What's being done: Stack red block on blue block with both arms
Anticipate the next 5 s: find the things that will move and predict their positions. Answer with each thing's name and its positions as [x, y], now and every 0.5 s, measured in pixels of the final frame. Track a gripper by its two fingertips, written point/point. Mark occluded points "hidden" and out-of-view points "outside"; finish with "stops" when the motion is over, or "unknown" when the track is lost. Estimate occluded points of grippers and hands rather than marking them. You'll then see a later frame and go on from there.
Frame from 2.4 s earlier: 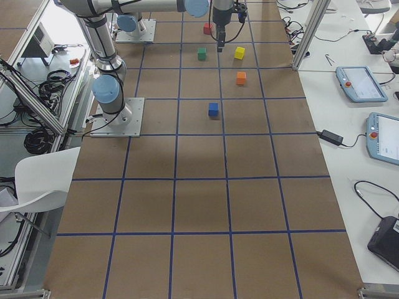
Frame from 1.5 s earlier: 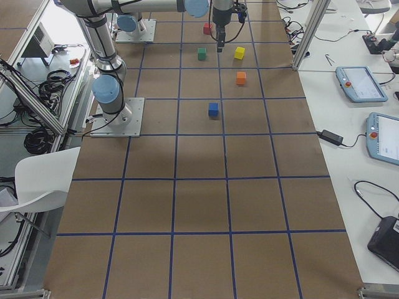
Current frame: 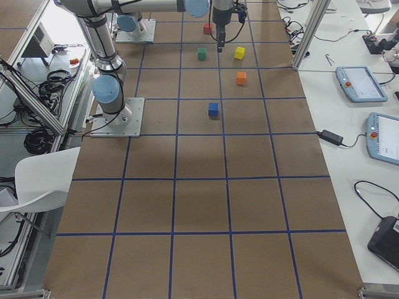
red block: [208, 29] [208, 29] [208, 29] [208, 29] [208, 29] [212, 27] [215, 31] [214, 48] [212, 63] [211, 68] [210, 71]
left gripper: outside outside [208, 29]/[208, 22] [207, 29]/[208, 23] [207, 31]/[208, 25] [211, 29]/[212, 24] [215, 33]/[215, 28] [214, 51]/[214, 45] [212, 65]/[213, 59] [212, 68]/[213, 61] [211, 70]/[213, 62]

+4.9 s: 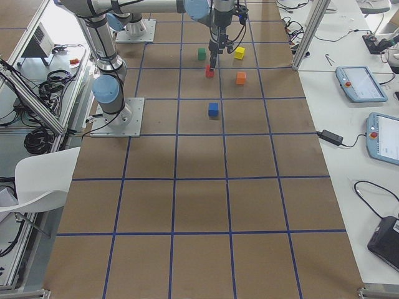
right gripper: [220, 54]/[221, 45] [216, 58]/[217, 49] [212, 61]/[213, 53] [210, 65]/[211, 57] [212, 67]/[212, 59] [212, 69]/[213, 61] [209, 71]/[211, 63] [207, 72]/[210, 65] [208, 73]/[210, 66] [209, 74]/[211, 68] [212, 74]/[214, 68]

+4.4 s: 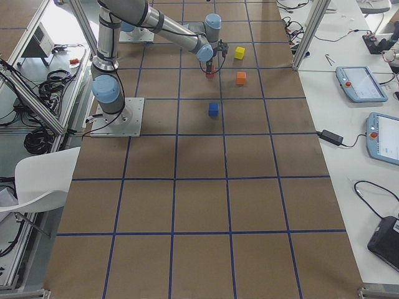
red block: [210, 71] [213, 71] [216, 72] [218, 73] [219, 84] [219, 94] [216, 99] [214, 103] stops
right gripper: [209, 73]/[211, 68] [212, 74]/[213, 68] [214, 74]/[216, 68] [217, 75]/[219, 69] [218, 86]/[220, 80] [218, 97]/[220, 90] [214, 102]/[217, 95] [212, 105]/[215, 99] [212, 106]/[215, 99] [211, 106]/[215, 100] [214, 98]/[217, 91]

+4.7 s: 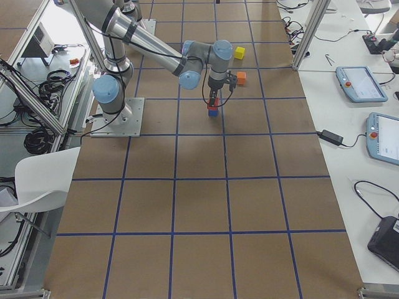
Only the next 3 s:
right gripper: [211, 106]/[214, 100] [216, 92]/[218, 84] [220, 77]/[222, 69] [223, 67]/[225, 58] [221, 65]/[223, 56] [221, 61]/[222, 52] [221, 58]/[222, 49]

